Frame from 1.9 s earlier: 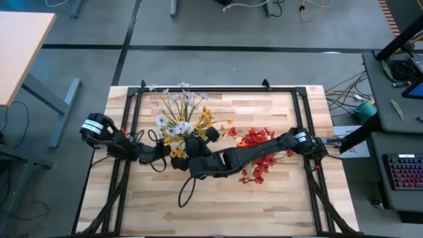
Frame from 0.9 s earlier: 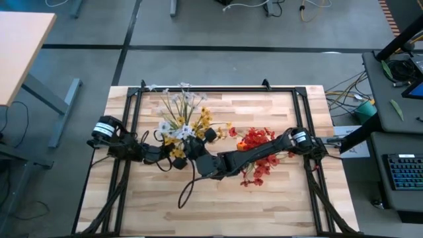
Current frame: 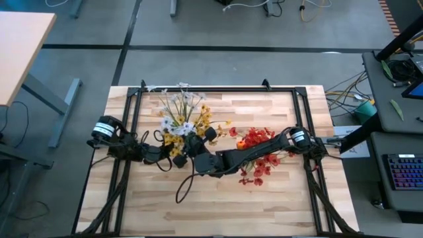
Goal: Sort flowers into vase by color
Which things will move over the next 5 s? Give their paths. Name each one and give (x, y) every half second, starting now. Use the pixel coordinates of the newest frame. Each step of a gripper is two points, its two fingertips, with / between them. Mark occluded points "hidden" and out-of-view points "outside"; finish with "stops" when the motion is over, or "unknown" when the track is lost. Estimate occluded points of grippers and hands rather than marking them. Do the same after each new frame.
white flower sprig: (178, 130) (180, 136) (182, 138) (183, 138) (184, 137) (185, 137) stops
robot's left gripper: (188, 137)/(192, 145) (188, 137)/(192, 145) (188, 137)/(192, 145) (188, 137)/(192, 145) (188, 137)/(192, 145) (188, 137)/(192, 145) (188, 137)/(192, 145) (187, 136)/(192, 146) (182, 136)/(186, 145) (177, 143)/(181, 153) (172, 170)/(174, 183)
robot's right gripper: (182, 131)/(183, 131) (181, 136)/(186, 132) (183, 136)/(187, 133) (186, 134)/(186, 134) (187, 134)/(187, 134) (189, 134)/(189, 134) (186, 136)/(189, 133) (184, 143)/(191, 134) (183, 145)/(191, 134) (186, 149)/(192, 136) (219, 172)/(222, 155)

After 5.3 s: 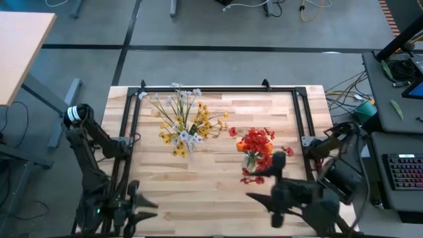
robot's left gripper: (159, 207)/(159, 214) (158, 213)/(158, 213) (163, 193)/(163, 193) (164, 179)/(164, 179) (172, 169)/(172, 169) (166, 160)/(166, 160) (164, 150)/(164, 150) (162, 131)/(162, 131) stops
robot's right gripper: (246, 191)/(246, 174) (261, 201)/(260, 184) (301, 217)/(289, 203) (298, 209)/(287, 198) (280, 182)/(274, 173) (277, 171)/(274, 162) (275, 156)/(274, 149) (271, 148)/(271, 142) stops

